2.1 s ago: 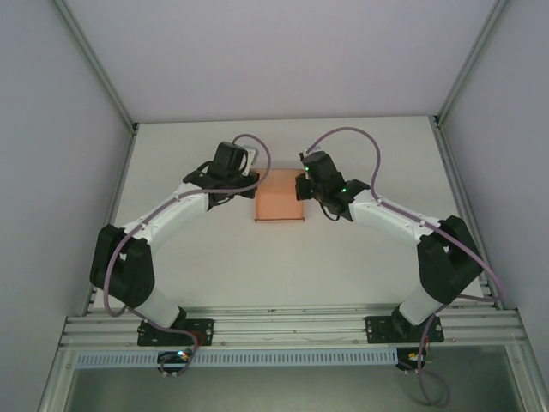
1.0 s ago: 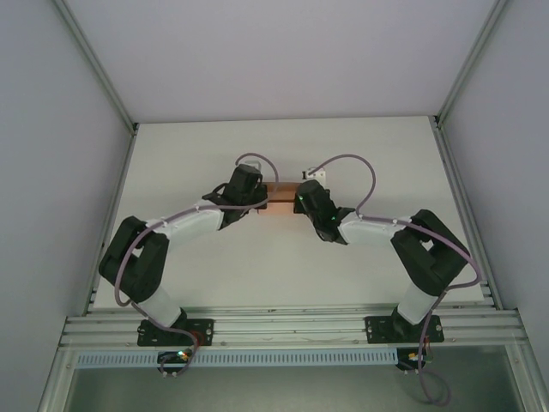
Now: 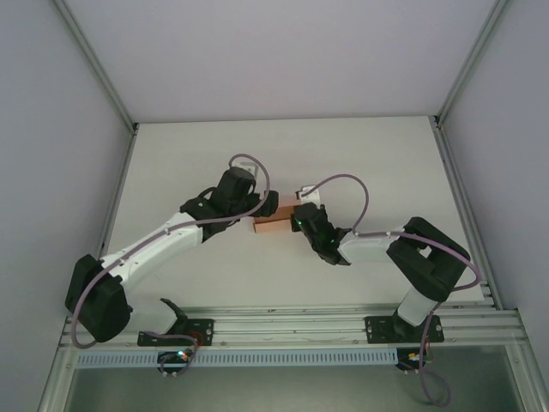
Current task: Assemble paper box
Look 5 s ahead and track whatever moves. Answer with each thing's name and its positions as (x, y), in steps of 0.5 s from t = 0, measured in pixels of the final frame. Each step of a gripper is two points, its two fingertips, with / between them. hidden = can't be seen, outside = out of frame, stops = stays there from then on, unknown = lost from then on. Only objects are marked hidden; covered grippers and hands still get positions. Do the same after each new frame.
brown cardboard box: (277, 217) (277, 215) (278, 213) (279, 210) (274, 209) (273, 210) (282, 209) (294, 208) (306, 206) (311, 212) (311, 214)
robot's left gripper: (240, 190)/(272, 193) (234, 198)/(259, 194) (249, 208)/(263, 204) (252, 210)/(261, 207) (249, 210)/(254, 207) (248, 211)/(252, 208) (247, 210)/(252, 207) (251, 184)/(275, 193) (287, 206)/(299, 237) (288, 198)/(302, 226) (291, 205)/(301, 225)
robot's right gripper: (299, 203)/(300, 203) (300, 217)/(303, 216) (297, 224)/(307, 221) (299, 236)/(325, 226) (296, 200)/(322, 200) (277, 190)/(295, 197) (275, 196)/(282, 201) (290, 190)/(296, 195) (315, 195)/(321, 204) (320, 202)/(325, 211) (318, 203)/(323, 213)

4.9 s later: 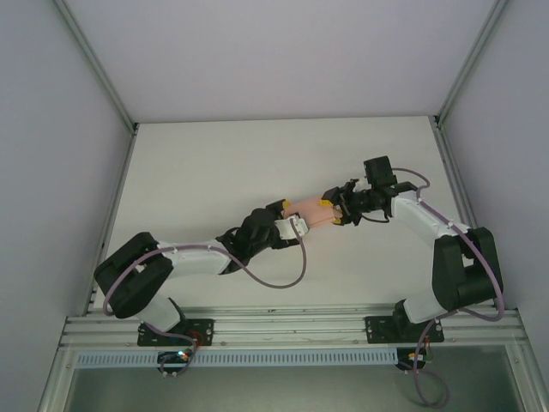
brown cardboard box: (311, 214) (312, 215) (302, 226) (291, 237) stops
robot's left gripper: (290, 203)/(301, 225) (293, 207)/(300, 222) (283, 212)/(287, 225) (277, 228)/(281, 241) stops
robot's right gripper: (318, 203)/(324, 213) (314, 203)/(323, 219) (337, 183)/(363, 182) (305, 220)/(325, 201) (310, 226)/(323, 211) (313, 231)/(326, 214) (310, 222)/(315, 215) (312, 213)/(312, 213) stops

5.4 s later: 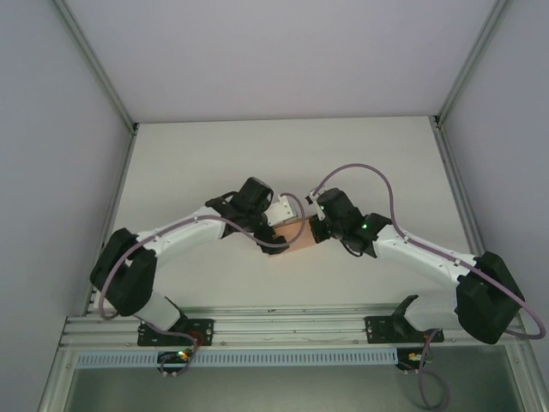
brown cardboard box: (292, 236) (288, 237) (284, 237) (282, 239) (283, 241) (284, 244) (285, 244) (288, 242) (291, 240) (293, 241) (296, 245)
robot's left gripper: (275, 213)/(287, 240) (244, 202)/(271, 221) (235, 209)/(260, 208) (246, 226)/(261, 223) (257, 226)/(266, 224) (258, 226)/(266, 224) (260, 225)/(269, 224) (265, 220)/(268, 221) (265, 217)/(271, 219) (255, 215)/(278, 224) (241, 206)/(267, 213)
robot's right gripper: (313, 217)/(313, 217) (310, 217)/(310, 217) (306, 220)/(306, 220) (306, 221)/(306, 221) (305, 233)/(315, 228) (298, 239)/(319, 224) (304, 234)/(321, 228) (305, 229)/(313, 226) (307, 230)/(318, 226) (304, 224)/(319, 218) (294, 231)/(316, 211)

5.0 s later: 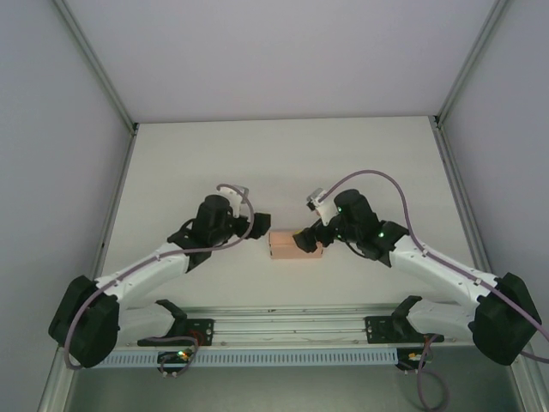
brown cardboard box: (296, 245) hidden hidden hidden hidden hidden (296, 225) (300, 223) (305, 221) (308, 219) (309, 218)
robot's left gripper: (240, 206)/(267, 212) (200, 214)/(229, 211) (199, 218)/(228, 214) (199, 217)/(228, 214) (199, 219)/(228, 215) (198, 218)/(227, 214) (233, 223)/(258, 229) (284, 243)/(299, 253) (287, 231)/(301, 235) (296, 227)/(298, 227) (294, 224)/(301, 223)
robot's right gripper: (294, 231)/(315, 211) (286, 245)/(292, 215) (290, 246)/(292, 234) (292, 205)/(296, 195) (295, 213)/(297, 201) (292, 243)/(293, 212) (298, 223)/(312, 194) (295, 201)/(313, 193) (294, 211)/(305, 208) (292, 203)/(300, 199) (293, 198)/(301, 194)

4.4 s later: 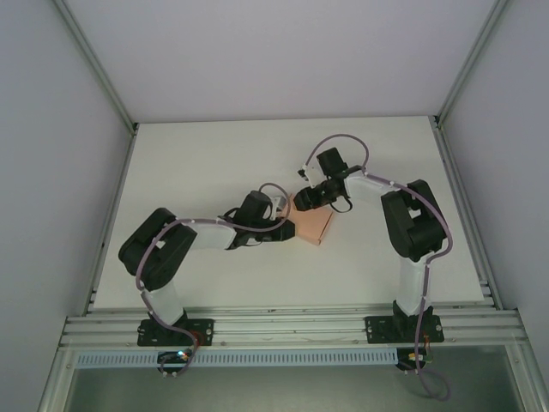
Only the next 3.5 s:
robot's left gripper: (294, 229)/(297, 229) (294, 225)/(300, 224) (294, 223)/(304, 223) (295, 220)/(311, 222) (246, 190)/(275, 193) (149, 217)/(180, 208) (150, 202)/(180, 195) unknown
robot's right gripper: (293, 205)/(301, 202) (292, 200)/(300, 196) (292, 197)/(304, 192) (291, 197)/(310, 191) (313, 173)/(339, 167) (360, 196)/(390, 194) (366, 187)/(395, 187) unknown

